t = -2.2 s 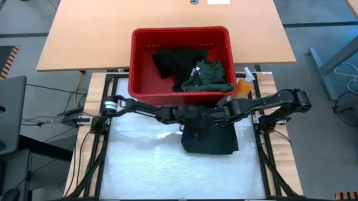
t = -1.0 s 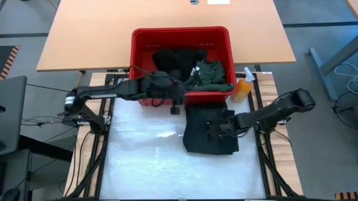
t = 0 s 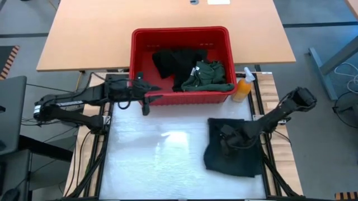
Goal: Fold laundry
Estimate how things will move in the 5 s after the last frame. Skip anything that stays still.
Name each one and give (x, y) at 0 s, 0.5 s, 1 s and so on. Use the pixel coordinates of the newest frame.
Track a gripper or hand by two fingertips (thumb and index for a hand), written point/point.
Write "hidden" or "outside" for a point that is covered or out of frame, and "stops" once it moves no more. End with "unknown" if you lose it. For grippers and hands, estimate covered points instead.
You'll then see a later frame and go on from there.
folded dark teal garment: (233, 147) (238, 155) (238, 156) (239, 162) (235, 164) stops
left gripper: (162, 88)/(163, 96) (158, 88)/(160, 96) (159, 91)/(160, 98) (159, 93)/(160, 100) (159, 94)/(160, 101) (159, 96)/(159, 102) (159, 97)/(161, 103) (170, 84)/(170, 90) (176, 65)/(169, 70) (174, 66)/(168, 71) (167, 59)/(163, 63)
right gripper: (223, 145)/(225, 149) (227, 147)/(229, 151) (223, 148)/(226, 154) (224, 159)/(228, 165) (217, 152)/(222, 159) (212, 150)/(217, 156) (214, 147)/(217, 153) (225, 135)/(228, 141) (219, 119)/(216, 124) (217, 120)/(214, 125) (216, 119)/(214, 124)
human hand: outside outside outside outside outside outside outside outside (152, 198)/(156, 186) (157, 180)/(161, 167) (143, 178)/(146, 165)

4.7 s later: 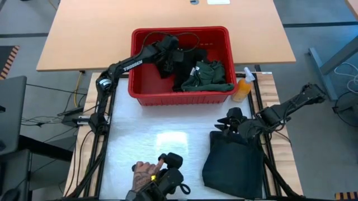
black garment: (173, 64) (166, 58) (158, 51) (159, 59) (160, 66) (160, 69) stops
green garment: (208, 78) (208, 78) (208, 78) (208, 78) (208, 78) (208, 78) (208, 78) (208, 78) (204, 74) (198, 65) (176, 61)
left gripper: (173, 67)/(167, 71) (164, 53)/(160, 57) (155, 40)/(153, 42) (159, 48)/(155, 51) (164, 56)/(158, 60) (173, 63)/(166, 67) (184, 69)/(178, 74) (196, 75)/(190, 80) (189, 64)/(187, 67) (174, 35)/(172, 38) (148, 25)/(145, 29)
right gripper: (216, 120)/(214, 125) (216, 118)/(213, 123) (216, 115)/(213, 121) (215, 113)/(212, 119) (215, 112)/(212, 117) stops
human hand: (159, 173)/(163, 160) (133, 182)/(135, 169) (107, 191)/(106, 179) (117, 194)/(114, 183) (126, 197)/(122, 187) (142, 197)/(139, 187) (162, 196)/(163, 185) (182, 195)/(186, 183) (170, 196)/(172, 184) (138, 195)/(135, 184) (105, 193)/(100, 184)

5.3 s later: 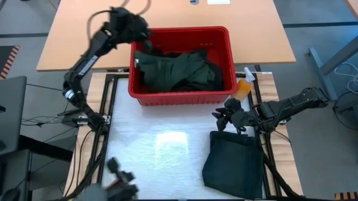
green garment: (173, 70) (173, 70) (167, 71) (162, 72) (157, 67) stops
navy drawstring shorts: (197, 72) (197, 72) (197, 72) (197, 72) (197, 72) (197, 72) (197, 72) (197, 72) (197, 63) (197, 52) (181, 59)
left gripper: (153, 45)/(147, 50) (189, 60)/(183, 66) (189, 65)/(184, 70) (189, 70)/(185, 74) (178, 58)/(174, 61) (176, 52)/(170, 57) (183, 60)/(178, 65) (194, 71)/(189, 76) (192, 60)/(189, 65) (188, 44)/(186, 48) (166, 42)/(165, 45)
right gripper: (215, 109)/(211, 113) (214, 114)/(211, 118) (215, 114)/(211, 118) (216, 114)/(212, 118) (214, 112)/(210, 116) (214, 113)/(210, 117) (213, 115)/(210, 118) (213, 117)/(209, 121) (212, 116)/(209, 120) (212, 116)/(208, 119) (206, 111)/(203, 115)
human hand: (123, 189)/(120, 179) (175, 183)/(178, 171) (175, 183)/(178, 171) (176, 182)/(178, 171) (157, 173)/(148, 161) (158, 175)/(153, 163) (166, 178)/(166, 166) (177, 182)/(181, 169) (172, 189)/(173, 178) (163, 196)/(161, 189) (158, 200)/(153, 195)

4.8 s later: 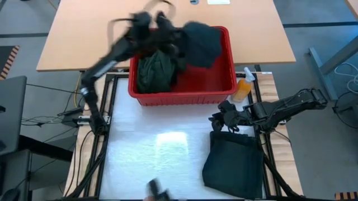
navy drawstring shorts: (197, 46) (158, 80) (134, 103) (168, 124) (180, 132) stops
left gripper: (185, 34)/(185, 37) (137, 54)/(136, 58) (121, 83)/(120, 86) (156, 108)/(155, 111) (175, 123)/(174, 126) (179, 120)/(177, 123) (179, 119)/(178, 122) (179, 122)/(177, 125) (179, 125)/(176, 129) (178, 127)/(175, 131) (177, 128)/(174, 132)
right gripper: (211, 115)/(208, 119) (198, 105)/(196, 110) (198, 109)/(197, 114) (204, 136)/(208, 145) (199, 149)/(200, 159) (194, 149)/(195, 158) (194, 146)/(193, 154) (195, 145)/(195, 154) (196, 145)/(197, 153) (198, 146)/(199, 153) (202, 147)/(202, 152)

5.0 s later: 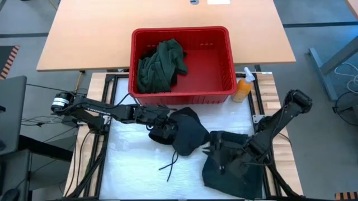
navy drawstring shorts: (181, 132) (181, 133) (181, 133) (181, 133) (182, 133) (182, 133) (182, 133) (182, 134) (171, 141) (156, 144) (150, 141)
left gripper: (177, 128)/(174, 132) (178, 131)/(174, 136) (178, 131)/(174, 136) (179, 132)/(174, 139) (180, 134)/(174, 142) (165, 138)/(161, 146) (156, 137)/(152, 146) (157, 140)/(154, 145) (159, 131)/(157, 133) (154, 122)/(152, 124) (147, 113)/(145, 116)
right gripper: (202, 147)/(202, 152) (196, 151)/(198, 157) (195, 146)/(196, 153) (197, 148)/(198, 156) (198, 151)/(199, 160) (198, 152)/(199, 162) (198, 149)/(198, 161) (199, 147)/(197, 160) (196, 151)/(196, 164) (187, 155)/(188, 167) (172, 160)/(172, 173)

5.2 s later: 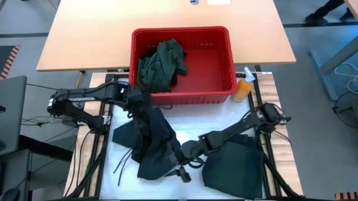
navy drawstring shorts: (149, 141) (148, 135) (149, 134) (180, 113) (191, 131) (196, 145) stops
left gripper: (145, 109)/(143, 111) (144, 102)/(142, 104) (147, 104)/(145, 107) (148, 91)/(147, 94) (152, 116)/(151, 119) (163, 141)/(162, 143) stops
right gripper: (165, 162)/(164, 176) (163, 155)/(162, 162) (166, 151)/(166, 154) (205, 119)/(205, 122) (226, 134)/(227, 137) (233, 155)/(234, 157) (232, 156)/(233, 160) (229, 158)/(231, 166) (225, 170)/(228, 179) (220, 173)/(223, 181) (215, 175)/(219, 184)

